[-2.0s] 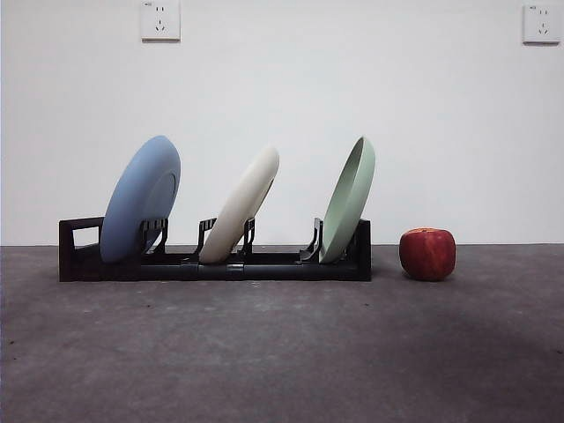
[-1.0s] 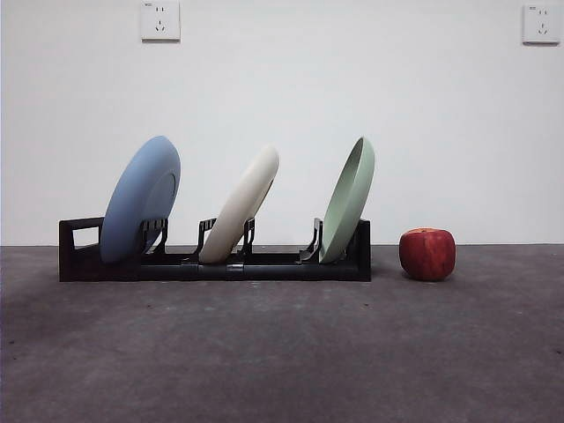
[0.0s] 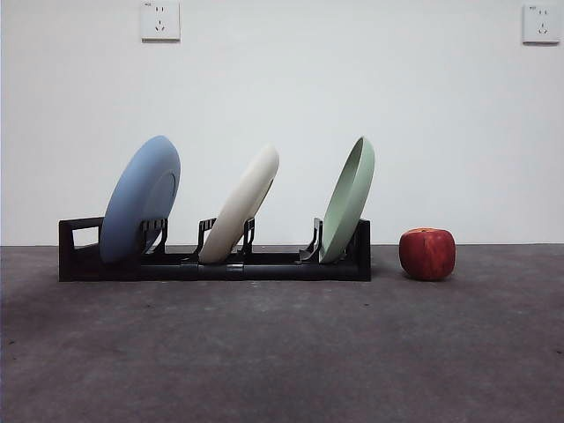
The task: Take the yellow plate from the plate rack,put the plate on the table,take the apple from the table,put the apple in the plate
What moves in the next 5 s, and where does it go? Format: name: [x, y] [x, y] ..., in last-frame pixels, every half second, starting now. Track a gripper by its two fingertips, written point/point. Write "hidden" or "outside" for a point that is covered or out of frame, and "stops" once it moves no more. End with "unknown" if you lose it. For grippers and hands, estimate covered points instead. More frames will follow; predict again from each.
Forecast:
pale yellow plate: [240, 204] [240, 204] [240, 204] [240, 204] [241, 201] [244, 178] [221, 83] [226, 145] [228, 270] [221, 324] [225, 332]
left gripper: outside outside [220, 144]/[265, 138] [236, 170]/[275, 171] [259, 180]/[269, 177] [263, 156]/[269, 152] [239, 36]/[244, 32] [241, 126]/[244, 119] [248, 284]/[248, 273] [239, 369]/[235, 344] [258, 412]/[244, 354]

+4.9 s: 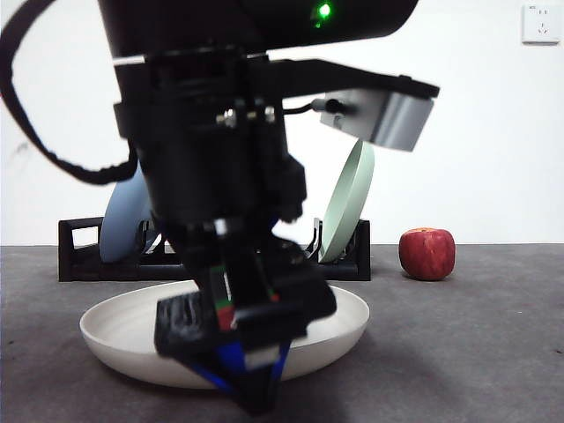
red apple: [427, 254] [427, 254] [427, 254] [427, 254] [428, 254] [440, 171] [356, 94] [265, 198] [262, 263] [257, 285] [253, 297]
right gripper: outside outside [450, 123]/[517, 149] [401, 204]/[459, 213] [398, 241]/[453, 243] [410, 164]/[466, 164] [320, 79]/[385, 94] [219, 181]/[297, 187] [211, 243]/[286, 239] [193, 231]/[278, 242] [249, 121]/[324, 153]

